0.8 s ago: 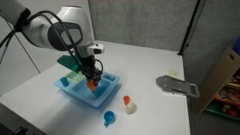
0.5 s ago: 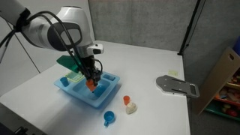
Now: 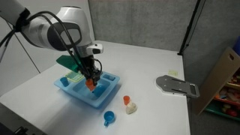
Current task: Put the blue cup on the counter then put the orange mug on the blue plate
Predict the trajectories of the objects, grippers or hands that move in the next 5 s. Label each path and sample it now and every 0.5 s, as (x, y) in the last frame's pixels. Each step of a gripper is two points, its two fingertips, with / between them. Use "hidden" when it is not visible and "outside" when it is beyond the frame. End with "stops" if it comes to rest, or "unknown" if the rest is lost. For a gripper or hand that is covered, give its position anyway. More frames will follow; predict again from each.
orange mug: (90, 84) (92, 80) (93, 83) (95, 87) (97, 91) (98, 92) (99, 91) stops
gripper: (95, 86)/(89, 82) (96, 81)/(90, 78) (98, 85)/(91, 82) (99, 89)/(93, 86) (101, 92)/(95, 89) (103, 92)/(94, 87) (105, 89)/(96, 84) (107, 85)/(97, 80) (103, 84)/(93, 79) (94, 77)/(83, 73) (86, 66)/(74, 62)

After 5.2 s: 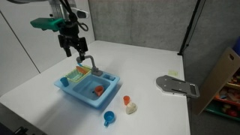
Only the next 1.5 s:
gripper: (82, 61)/(70, 58) (75, 50)/(62, 47) (69, 45)/(56, 42) (67, 44)/(54, 41)

